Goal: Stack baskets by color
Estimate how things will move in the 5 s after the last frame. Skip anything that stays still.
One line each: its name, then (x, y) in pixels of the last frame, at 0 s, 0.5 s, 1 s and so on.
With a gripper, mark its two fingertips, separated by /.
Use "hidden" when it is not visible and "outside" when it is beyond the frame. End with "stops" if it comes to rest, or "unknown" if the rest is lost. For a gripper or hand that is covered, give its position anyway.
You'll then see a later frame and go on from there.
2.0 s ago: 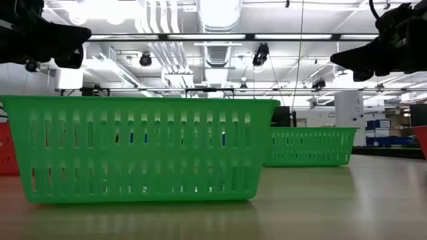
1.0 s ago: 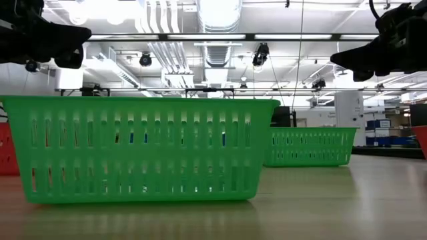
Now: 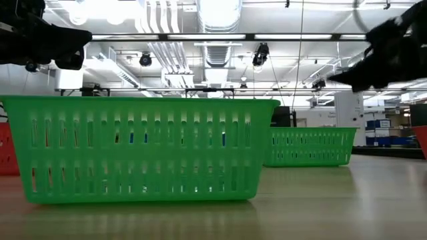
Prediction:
robot's left gripper: (90, 38)/(90, 38) (90, 39)/(90, 39) (88, 10)/(88, 10) outside outside outside stops
robot's right gripper: (330, 87)/(329, 87) (330, 75)/(329, 75) (330, 75)/(329, 75) (330, 75)/(329, 75) (327, 73)/(327, 74) (315, 44)/(315, 46) (284, 54)/(284, 55) (261, 97)/(261, 97) (252, 117)/(252, 117) (253, 125)/(252, 124) (254, 132)/(244, 127)

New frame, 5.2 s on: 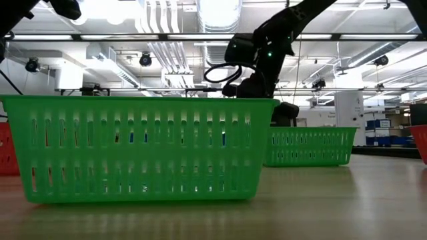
blue plastic basket: (243, 144) (243, 144) (243, 144) hidden (291, 98) (300, 111) (300, 119) (301, 126) (303, 133) (303, 140) (302, 143)
robot's right gripper: (254, 133)/(243, 128) (250, 144)/(242, 140) (240, 135)/(240, 135) (243, 102)/(243, 102) (283, 90)/(283, 90) (291, 107)/(291, 107) (291, 114)/(291, 114) (290, 115)/(290, 115) (293, 125)/(293, 125) (294, 124)/(292, 123) (283, 100)/(282, 100)

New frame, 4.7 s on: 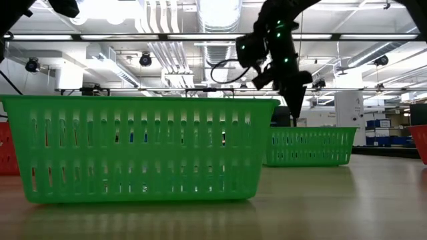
robot's left gripper: outside outside outside outside outside (213, 29)/(213, 29) (222, 92)/(222, 92) (266, 67)/(267, 66) (294, 25)/(305, 10) (316, 66)/(330, 57) (326, 98)/(342, 93)
robot's right gripper: (296, 116)/(295, 116) (277, 85)/(277, 85) (303, 73)/(303, 73) (306, 55)/(306, 55) (306, 55)/(306, 55) (308, 60)/(308, 60) (313, 65)/(313, 65) (320, 57)/(320, 57) (322, 55)/(322, 55) (324, 49)/(324, 49) (326, 45)/(326, 45)

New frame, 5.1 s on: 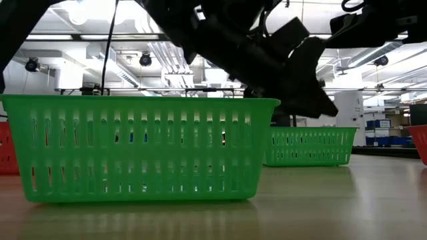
green plastic basket: (306, 147) (308, 147) (312, 143) (316, 66) (271, 42) (226, 18) (197, 19) (176, 36) (151, 55) (145, 88) (142, 137)
robot's left gripper: (324, 102)/(339, 99) (319, 128)/(329, 128) (327, 120)/(327, 120) (328, 37)/(328, 37) outside outside outside outside (198, 29)/(198, 29) (195, 49)/(195, 48) (193, 44)/(197, 35)
robot's right gripper: (326, 45)/(326, 45) (326, 45)/(326, 45) (327, 46)/(327, 46) (324, 41)/(324, 41) (322, 37)/(322, 37) (321, 35)/(321, 35) (322, 39)/(322, 39) (322, 40)/(322, 40) (322, 41)/(322, 41) stops

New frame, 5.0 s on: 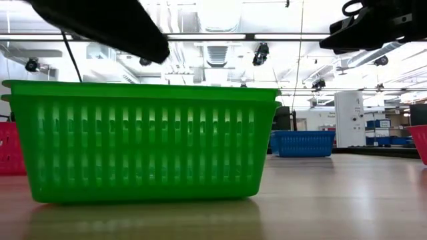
robot's left gripper: (193, 44)/(197, 35) outside (153, 39)/(158, 33) (96, 100)/(100, 101) (96, 110)/(101, 110) (109, 115)/(115, 114) (93, 128)/(94, 129) (94, 135)/(96, 138) (95, 136)/(95, 136) (103, 123)/(103, 123) (112, 86)/(112, 86)
robot's right gripper: (322, 44)/(322, 44) (320, 51)/(320, 51) (319, 55)/(319, 56) (319, 57)/(319, 57) (315, 61)/(315, 61) (310, 59)/(310, 59) (314, 66)/(314, 66) stops

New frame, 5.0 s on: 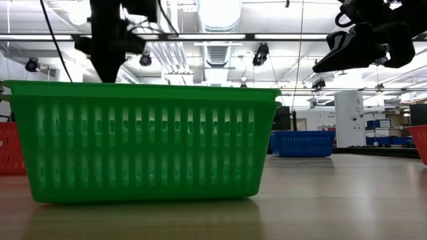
red plastic basket: hidden (99, 64) (72, 42) (37, 39) (22, 69) (17, 89) (16, 99) (16, 116) (17, 132) (17, 143) (17, 143)
robot's left gripper: (112, 89)/(112, 89) (112, 55)/(112, 55) outside outside (45, 21)/(45, 21) (39, 48)/(39, 48) (38, 55)/(38, 55) (34, 64)/(47, 66) (127, 59)/(138, 47) (198, 31)/(199, 17) (216, 15)/(218, 14)
robot's right gripper: (315, 69)/(315, 69) (317, 72)/(317, 72) (317, 73)/(317, 73) (319, 75)/(319, 75) (318, 73)/(318, 73) (318, 73)/(318, 73) (319, 75)/(319, 75) (319, 75)/(319, 75) (320, 79)/(320, 79) (320, 77)/(320, 77) (303, 54)/(303, 54)

